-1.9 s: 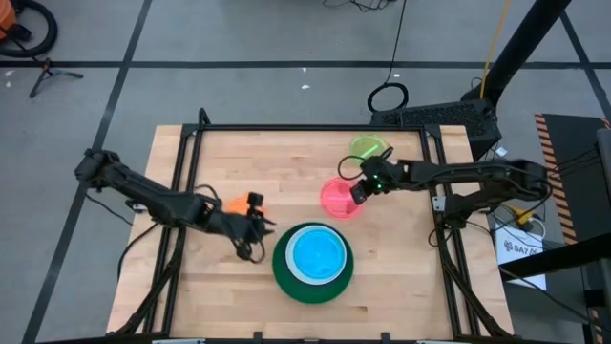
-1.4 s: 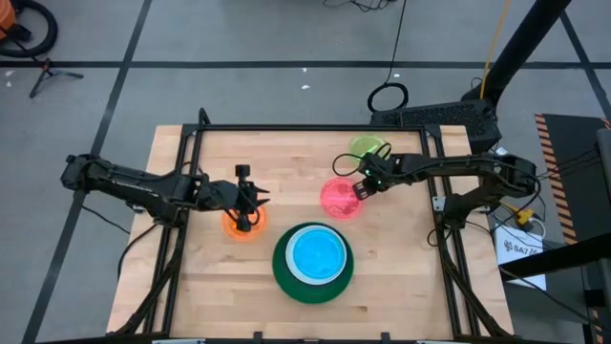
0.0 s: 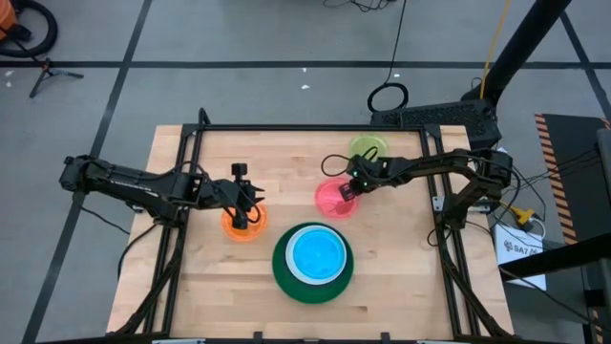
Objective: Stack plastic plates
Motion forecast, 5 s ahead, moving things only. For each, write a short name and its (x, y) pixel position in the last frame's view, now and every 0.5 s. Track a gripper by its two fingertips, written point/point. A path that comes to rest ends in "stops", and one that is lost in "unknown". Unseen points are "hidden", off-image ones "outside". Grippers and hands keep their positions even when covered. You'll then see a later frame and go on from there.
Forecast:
translucent pink plate: (336, 198) (329, 190) (325, 212) (322, 228) (319, 243) (318, 248) stops
robot's left gripper: (265, 191)/(265, 197) (265, 191)/(265, 197) (265, 191)/(265, 197) (265, 191)/(265, 197) (265, 190)/(265, 197) (256, 192)/(257, 198) (246, 208)/(246, 208) (250, 200)/(250, 204) (249, 193)/(248, 201) stops
robot's right gripper: (350, 187)/(352, 186) (345, 177)/(345, 177) (338, 192)/(338, 192) (333, 227)/(333, 227) (330, 229)/(333, 224) (332, 230)/(334, 223) (341, 225)/(342, 217) (341, 217)/(341, 209) stops

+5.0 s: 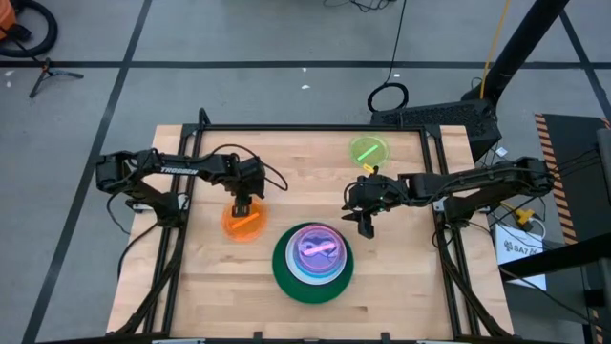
translucent orange plate: (243, 219) (243, 219) (244, 219) (244, 220) (248, 216) (255, 207) (264, 199) (284, 216) (308, 239) (314, 244) (315, 247)
robot's left gripper: (252, 194)/(252, 202) (252, 194)/(252, 201) (253, 199)/(252, 206) (250, 202)/(250, 203) (250, 194)/(250, 194) (259, 187)/(259, 187) (263, 179)/(263, 179) (277, 190)/(277, 190) (305, 219)/(305, 219) (307, 220)/(307, 222) (307, 220)/(307, 225)

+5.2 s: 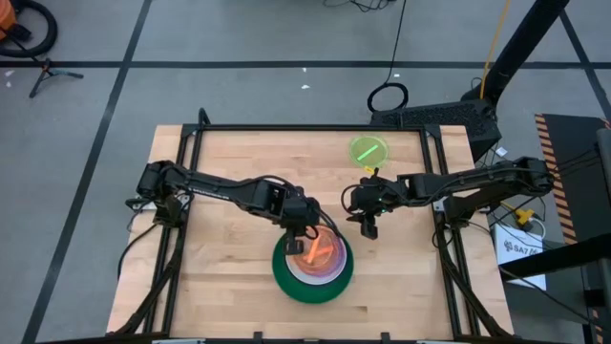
translucent pink plate: (318, 248) (318, 249) (318, 249) (318, 249) (317, 248) (312, 238) (309, 220) stops
translucent orange plate: (315, 249) (316, 249) (315, 248) (315, 248) (314, 247) (310, 236) (307, 218) stops
large dark green plate: (313, 263) (313, 263) (313, 263) (313, 263) (313, 261) (308, 250) (305, 231) stops
white plate: (316, 255) (316, 255) (316, 255) (316, 255) (315, 254) (310, 243) (308, 225) stops
translucent blue plate: (318, 253) (318, 253) (318, 253) (318, 253) (317, 252) (312, 241) (309, 223) stops
robot's left gripper: (307, 224)/(306, 229) (295, 212)/(295, 217) (267, 239)/(266, 244) (260, 263)/(259, 268) (263, 265)/(262, 270) (267, 247)/(267, 252) (263, 211)/(264, 215) (265, 203)/(266, 207) (262, 184)/(264, 189) stops
robot's right gripper: (346, 219)/(346, 211) (346, 219)/(346, 211) (351, 248)/(350, 240) (358, 284)/(357, 276) (347, 292)/(346, 286) (339, 280)/(338, 275) (334, 255)/(334, 252) (367, 218)/(367, 215) (362, 175)/(366, 171) (360, 166)/(366, 160) (358, 165)/(364, 159)

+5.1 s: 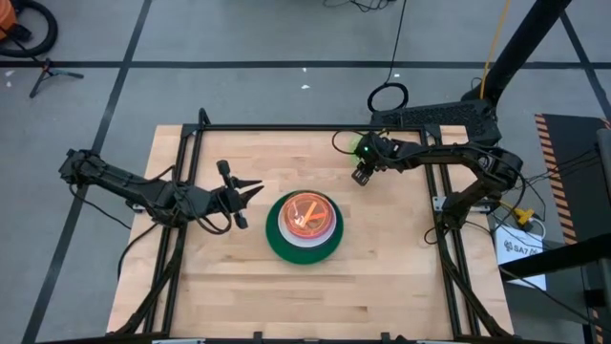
translucent lime green plate: (368, 151) (368, 151) (366, 150) (361, 154) (340, 171) (318, 189) (308, 201) (307, 210) stops
robot's left gripper: (262, 181)/(263, 186) (262, 181)/(263, 186) (262, 181)/(263, 186) (262, 181)/(263, 186) (262, 181)/(263, 186) (262, 181)/(263, 186) (262, 181)/(263, 186) (262, 182)/(264, 187) (261, 209)/(260, 214) (243, 194)/(243, 199) (236, 187)/(237, 192)
robot's right gripper: (358, 164)/(363, 158) (358, 169)/(363, 162) (360, 166)/(362, 163) (360, 164)/(360, 164) (351, 163)/(351, 163) (323, 196)/(323, 196) (313, 228)/(313, 228) (314, 233)/(313, 224) (323, 232)/(322, 223) (352, 208)/(352, 199) (374, 201)/(375, 192)

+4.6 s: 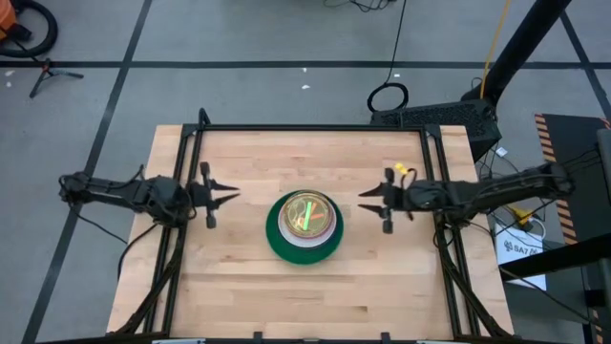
robot's right gripper: (357, 205)/(358, 196) (378, 199)/(379, 191) (385, 198)/(387, 190) (382, 201)/(383, 193) stops

